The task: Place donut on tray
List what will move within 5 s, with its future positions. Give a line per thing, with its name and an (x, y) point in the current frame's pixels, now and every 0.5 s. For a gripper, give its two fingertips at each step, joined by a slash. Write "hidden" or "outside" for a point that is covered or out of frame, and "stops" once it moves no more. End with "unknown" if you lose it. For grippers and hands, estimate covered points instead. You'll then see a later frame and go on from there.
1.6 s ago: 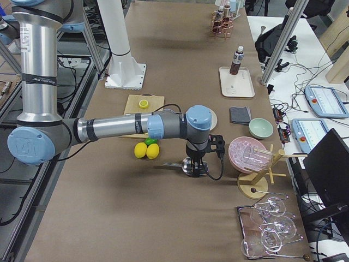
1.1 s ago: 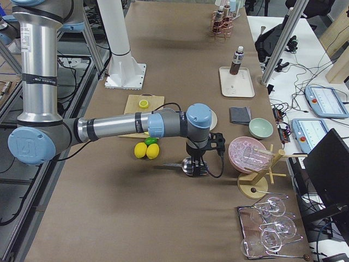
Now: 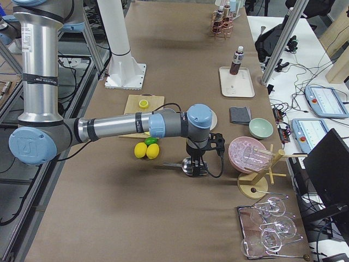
black gripper: (196, 176)/(196, 173) (200, 160)/(201, 157) (205, 145)/(206, 143) (207, 136)/(208, 134) (208, 128)/(211, 126) (208, 126)/(210, 124) (206, 131)/(208, 128) (203, 132)/(205, 129) (200, 133)/(202, 130) (199, 132)/(200, 129) (198, 130)/(199, 127)

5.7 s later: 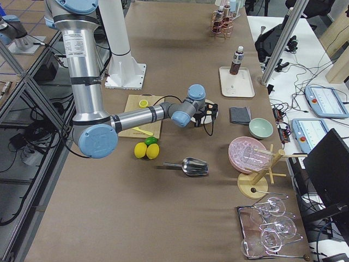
white round plate: (202, 112) (212, 99) (221, 86) (229, 79) (233, 82) (234, 84) stops
yellow donut: hidden hidden hidden (229, 77) (234, 80) (235, 81) stops
black gripper: (197, 127)/(198, 124) (206, 111)/(207, 109) (215, 96)/(216, 94) (222, 87)/(223, 85) (226, 90)/(227, 88) (226, 91)/(227, 89) (225, 92)/(226, 89) (223, 94)/(224, 91) (216, 102)/(218, 100) (203, 125)/(205, 123) (195, 160)/(195, 158)

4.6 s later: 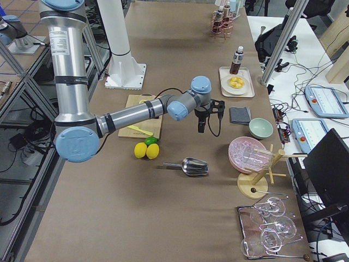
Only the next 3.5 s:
black gripper: (200, 133)/(202, 131) (192, 172)/(193, 169) (189, 187)/(189, 183) (188, 189)/(188, 186) (187, 192)/(187, 189) (186, 194)/(186, 190) stops

